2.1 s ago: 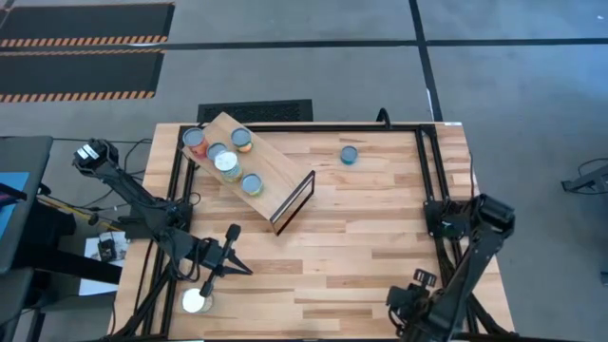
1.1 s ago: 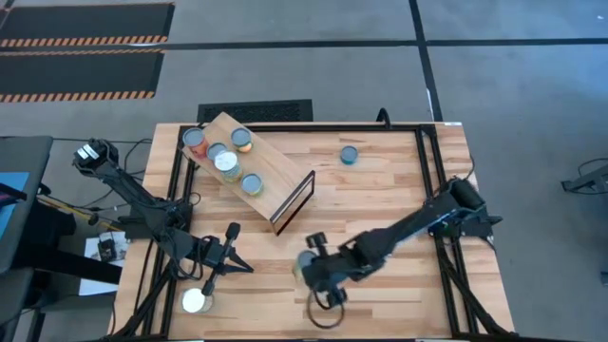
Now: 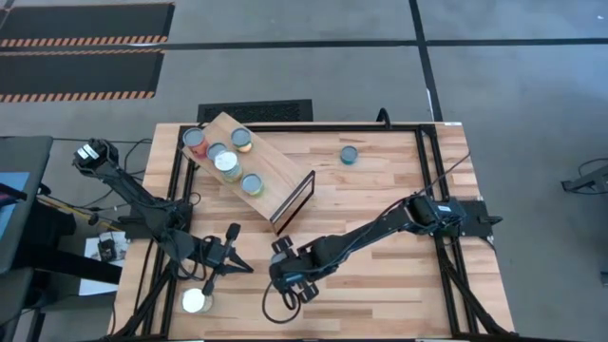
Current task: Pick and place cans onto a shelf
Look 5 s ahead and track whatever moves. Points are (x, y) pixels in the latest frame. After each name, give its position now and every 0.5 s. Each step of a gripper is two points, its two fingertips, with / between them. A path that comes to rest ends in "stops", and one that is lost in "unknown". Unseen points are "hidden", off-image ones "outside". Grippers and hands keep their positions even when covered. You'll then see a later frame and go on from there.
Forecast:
green-label can with gray lid: (279, 263) (279, 263) (279, 263) (279, 263) (279, 263) (279, 263) (279, 263) (279, 257) (277, 234) (253, 143) (223, 108)
robot's left gripper: (253, 271)/(253, 272) (253, 271)/(253, 272) (253, 271)/(253, 272) (250, 277)/(250, 278) (255, 272)/(255, 272) (272, 271)/(272, 273) (280, 271)/(277, 280) (277, 267)/(277, 268) (279, 261)/(279, 261) (259, 147)/(259, 147) (228, 101)/(228, 101)
robot's right gripper: (284, 274)/(283, 272) (283, 276)/(280, 270) (282, 282)/(275, 272) (307, 281)/(307, 281) (312, 257)/(312, 257) (333, 229)/(332, 229) stops

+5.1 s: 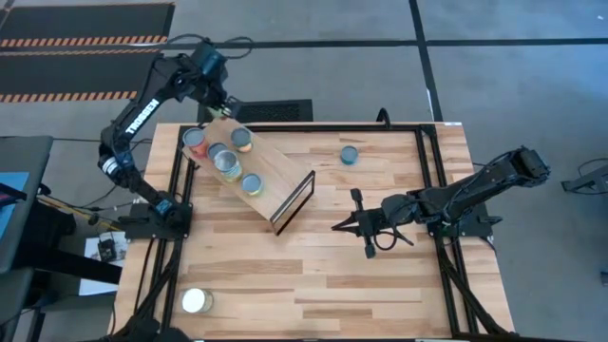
green-label can with gray lid: (217, 104) (218, 115) (219, 121) (219, 123) (219, 123) hidden hidden hidden hidden hidden hidden
robot's left gripper: (223, 103)/(223, 103) (221, 117)/(221, 117) (224, 119)/(224, 119) (225, 121)/(225, 121) (221, 116)/(221, 116) (221, 121)/(221, 121) (220, 127)/(220, 127) (220, 126)/(220, 126) (228, 128)/(228, 128) stops

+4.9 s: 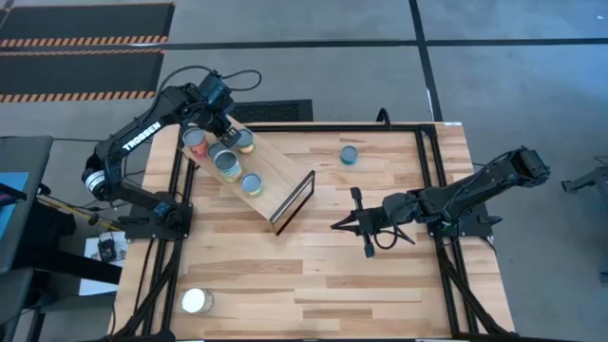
robot's left gripper: (225, 127)/(227, 128) (223, 125)/(226, 129) (216, 122)/(219, 125) (224, 149)/(225, 151) (240, 228)/(240, 228) (226, 271)/(226, 271) (201, 285)/(202, 295) (199, 294)/(202, 307) (197, 297)/(200, 309) stops

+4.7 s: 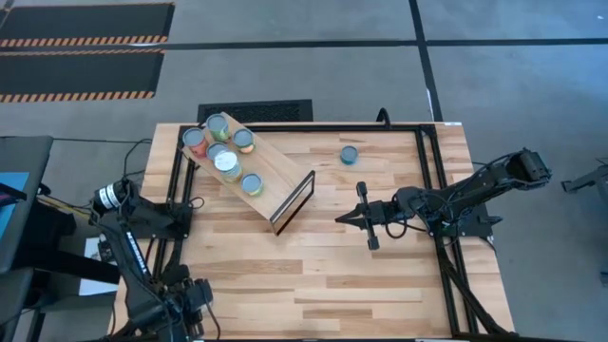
green-label can with shiny lid: (197, 300) (209, 290) (221, 280) (234, 270) (243, 280) (248, 285) (246, 283) hidden hidden (281, 277) (285, 273)
robot's left gripper: (195, 293)/(199, 308) (194, 294)/(197, 309) (196, 285)/(198, 300) (233, 277)/(233, 278) (239, 278)/(241, 292) (243, 271)/(249, 295) (242, 265)/(245, 289) (246, 267)/(247, 285) (283, 276)/(284, 297) (289, 262)/(290, 282) (293, 261)/(294, 281)
robot's right gripper: (335, 221)/(335, 220) (335, 221)/(335, 220) (335, 221)/(335, 220) (335, 221)/(335, 220) (335, 223)/(335, 222) (335, 222)/(335, 222) (335, 222)/(335, 222) (335, 222)/(335, 222) (335, 222)/(335, 222) (335, 222)/(335, 222) (337, 240)/(337, 240)

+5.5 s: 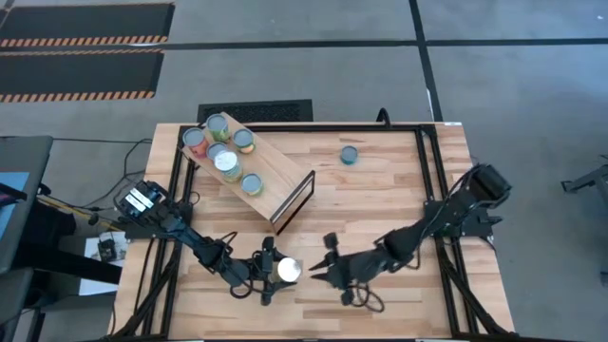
green-label can with shiny lid: (289, 270) (288, 271) (287, 271) (287, 271) (283, 272) (281, 276) (283, 282) (292, 277) (305, 262) (306, 260) (313, 252)
robot's left gripper: (296, 262)/(296, 281) (296, 263)/(296, 283) (296, 264)/(296, 285) (297, 263)/(295, 286) (287, 261)/(285, 285) (288, 264)/(285, 287) (287, 269)/(281, 297) (284, 269)/(278, 295) (281, 266)/(277, 292) stops
robot's right gripper: (312, 276)/(310, 268) (300, 279)/(297, 272) (297, 277)/(297, 277) (298, 278)/(298, 278) (297, 279)/(297, 279) (297, 280)/(297, 280) (299, 281)/(299, 281) (309, 279)/(309, 279) (317, 267)/(316, 267) (316, 266)/(316, 266) (324, 258)/(324, 258)

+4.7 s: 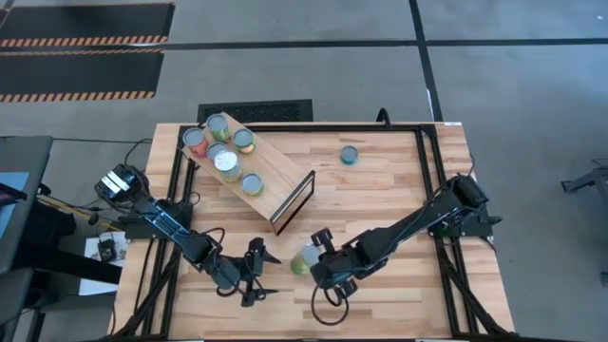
green-label can with shiny lid: (306, 259) (314, 253) (316, 255) (319, 259) (322, 264) (324, 269) stops
robot's left gripper: (281, 264)/(277, 291) (281, 263)/(278, 290) (281, 263)/(278, 290) (281, 262)/(278, 288) (281, 262)/(278, 288) (282, 262)/(281, 282) (289, 283)/(289, 284) (306, 276)/(304, 282) (322, 279)/(317, 291) (325, 273)/(322, 279) (326, 278)/(326, 278)
robot's right gripper: (318, 265)/(318, 264) (326, 257)/(326, 257) (327, 258)/(326, 258) (325, 261)/(324, 258) (325, 271)/(323, 267) (326, 272)/(325, 271) (334, 257)/(334, 257) (345, 218)/(345, 218) stops

